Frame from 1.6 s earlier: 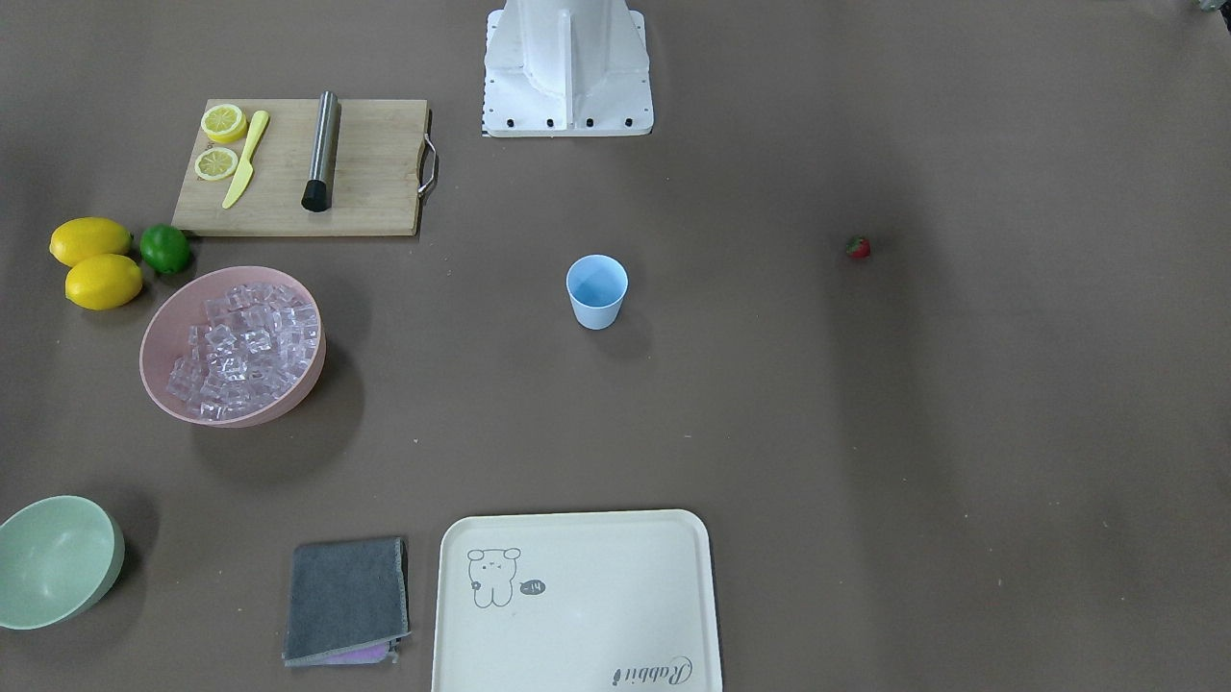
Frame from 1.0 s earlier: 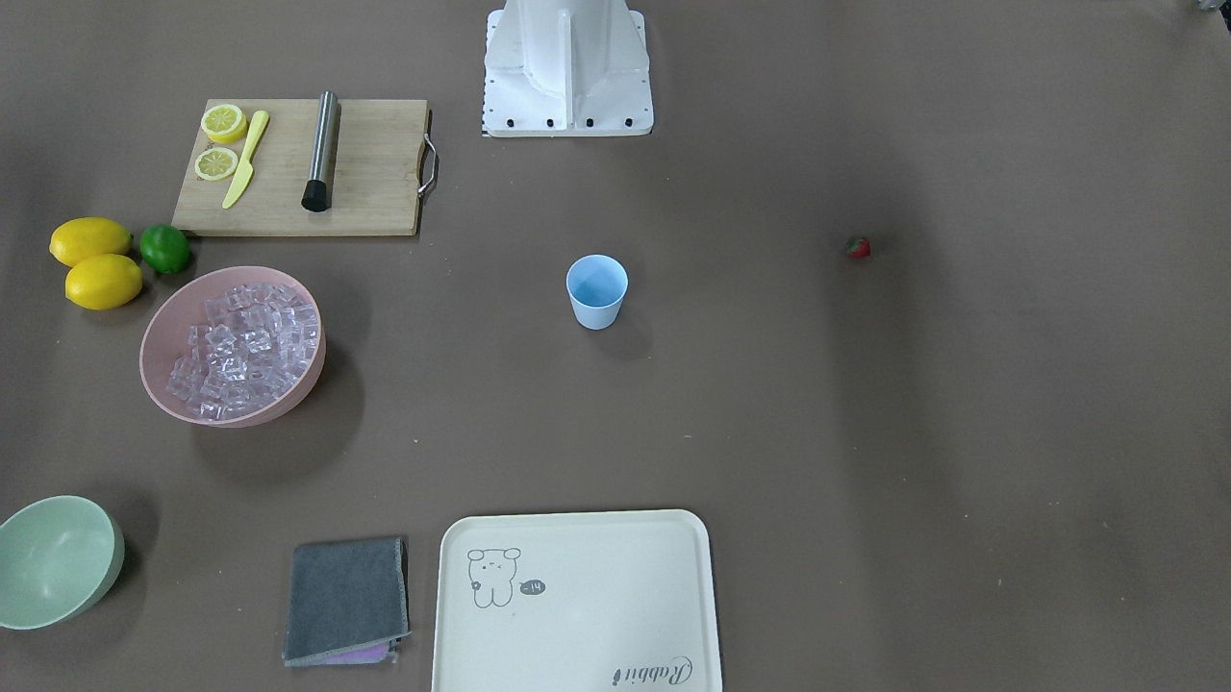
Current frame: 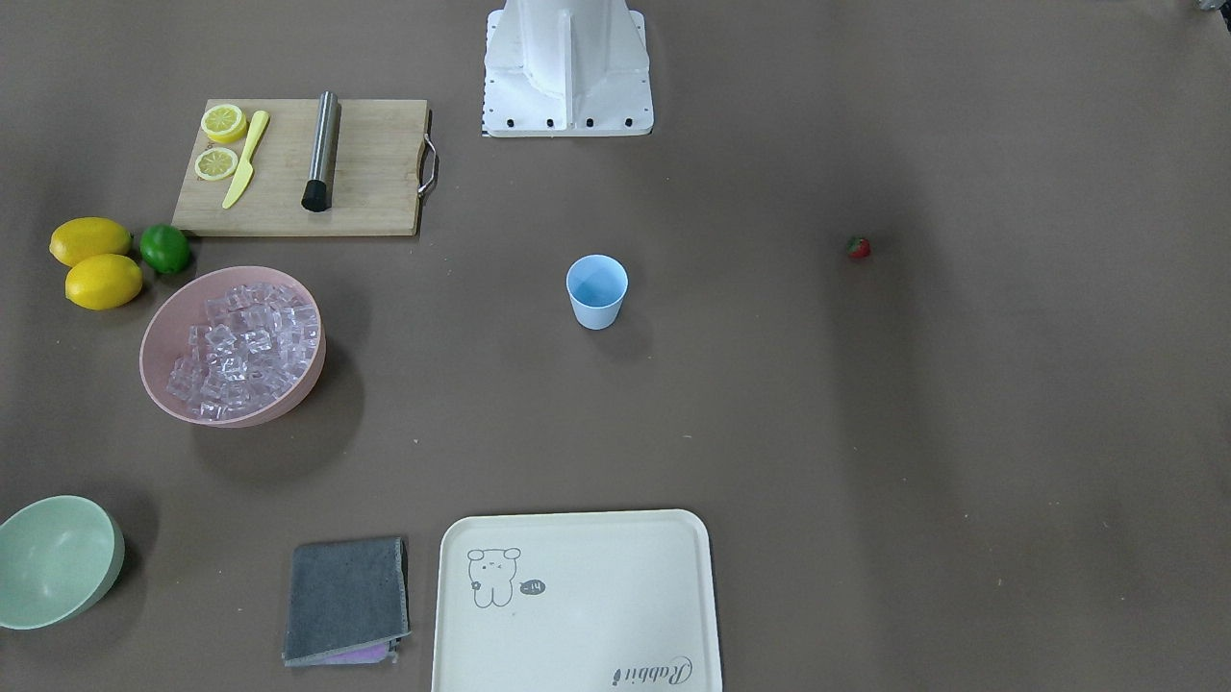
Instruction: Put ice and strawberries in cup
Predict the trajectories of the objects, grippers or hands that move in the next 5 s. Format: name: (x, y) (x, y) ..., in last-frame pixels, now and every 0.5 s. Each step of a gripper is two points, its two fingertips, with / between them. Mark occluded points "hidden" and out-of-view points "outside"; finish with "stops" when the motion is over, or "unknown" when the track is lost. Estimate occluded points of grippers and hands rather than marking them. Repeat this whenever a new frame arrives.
black gripper: outside outside outside (212, 333)/(137, 348) (237, 334)/(166, 348) (243, 336)/(177, 349) (245, 338)/(186, 350) (243, 340)/(199, 345) (242, 340)/(211, 339) stops

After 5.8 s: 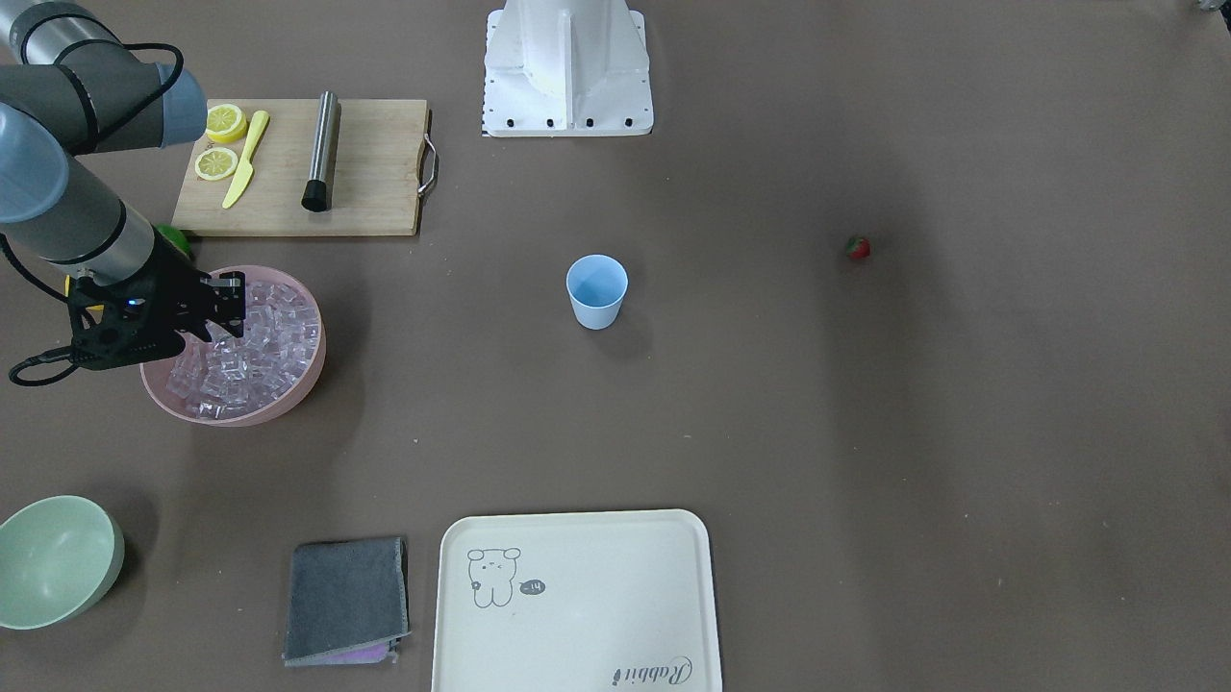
clear ice cube: (225, 331) (336, 312) (448, 294) (559, 275) (578, 270) (595, 265) (598, 284) (598, 300) stops
black gripper: (239, 334)/(210, 338) (351, 316)/(323, 322) (464, 298)/(436, 305) (577, 279)/(550, 289) (594, 274)/(567, 281) (608, 268)/(583, 274) (622, 266)/(569, 278) (593, 272)/(519, 286) (505, 287)/(430, 296) (417, 303)/(340, 305) (334, 330)/(284, 312)

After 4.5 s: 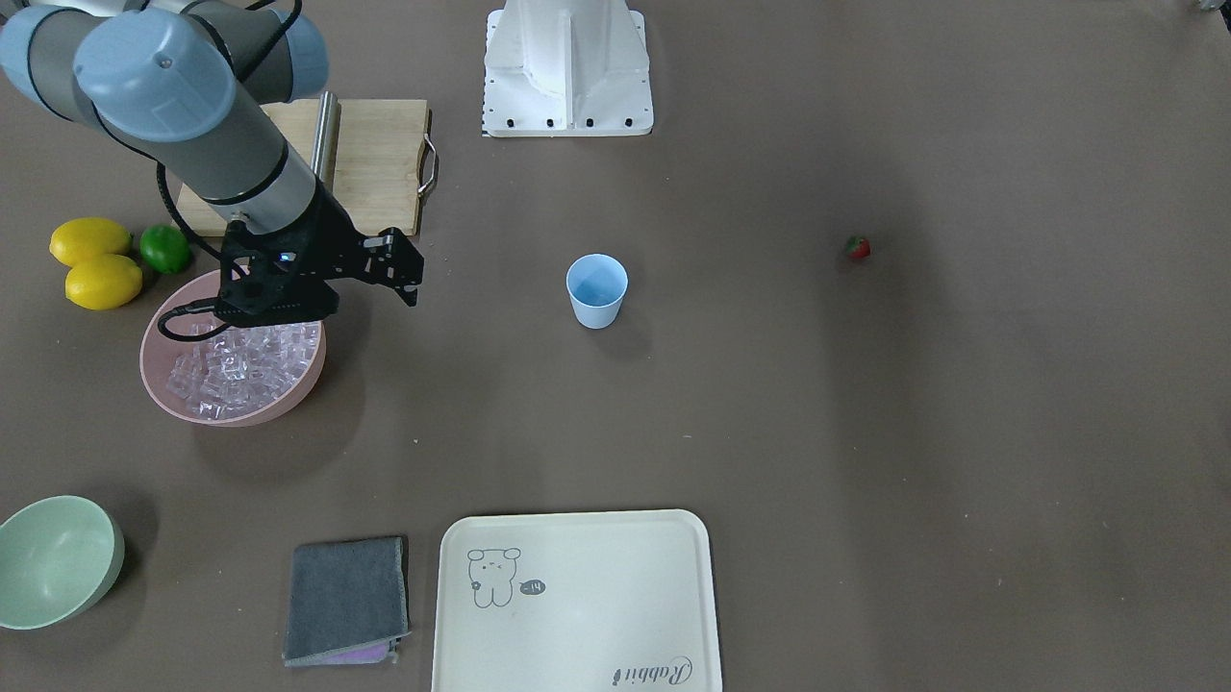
black gripper: (412, 304)/(335, 306) (329, 332)/(281, 313) (254, 357)/(233, 319) (275, 350)/(254, 314) (297, 343)/(276, 309) (308, 339)/(287, 308) (311, 338)/(291, 308) (313, 336)/(295, 308) (310, 331)/(298, 312) (304, 327)/(297, 315) (288, 326)/(282, 313)

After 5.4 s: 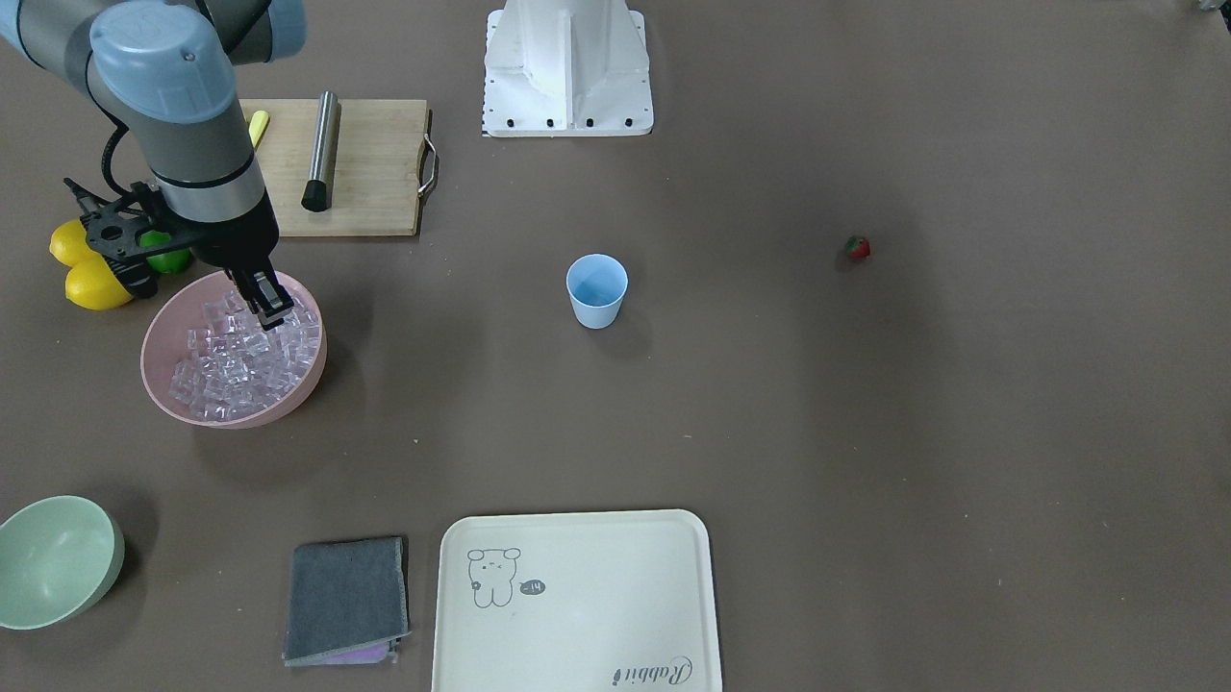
clear ice cube: (277, 319) (374, 302) (472, 285) (569, 268) (584, 280) (597, 293) stops
black gripper: (277, 325)/(271, 311) (376, 308)/(366, 297) (476, 290)/(461, 283) (575, 273)/(556, 269) (596, 270)/(555, 262) (615, 268)/(553, 255) (544, 276)/(472, 265) (451, 287)/(375, 279) (376, 291)/(303, 295) (310, 297)/(242, 311) (281, 310)/(224, 324)

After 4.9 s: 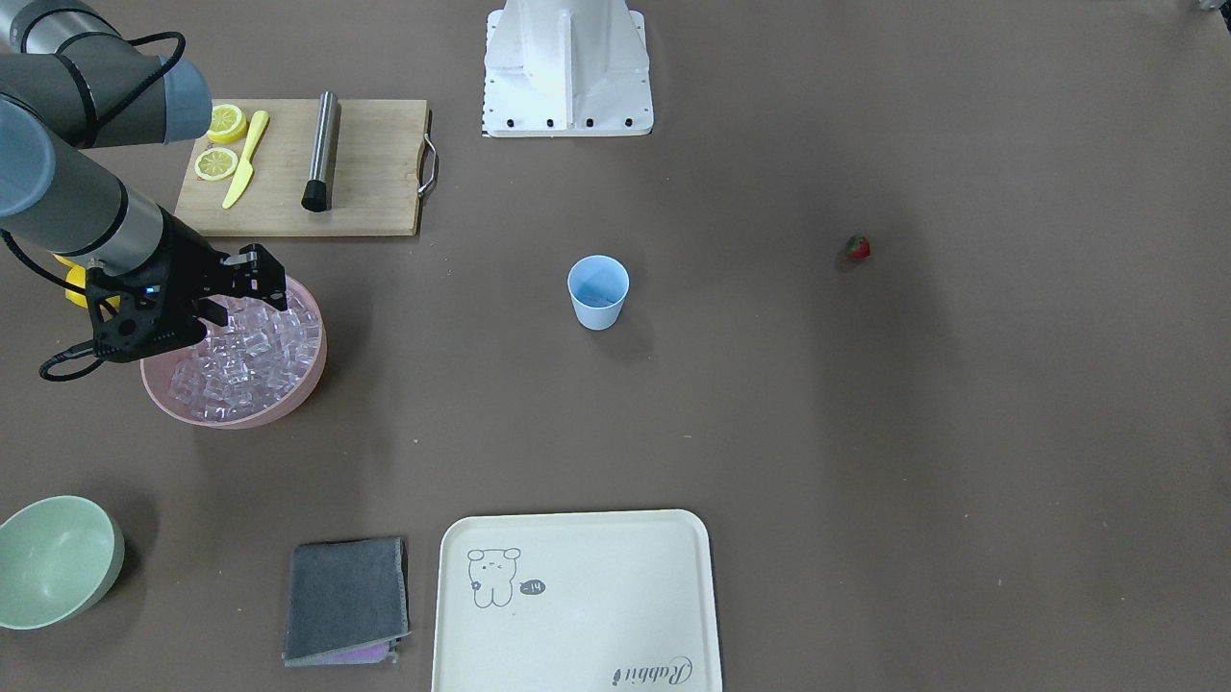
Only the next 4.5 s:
black gripper: (281, 309)/(223, 323) (285, 315)/(231, 328) (288, 320)/(240, 333) (292, 325)/(248, 338) (298, 326)/(255, 339) (304, 327)/(262, 340) (305, 326)/(267, 338) (304, 325)/(272, 335) (304, 323)/(276, 330) (304, 316)/(280, 323)

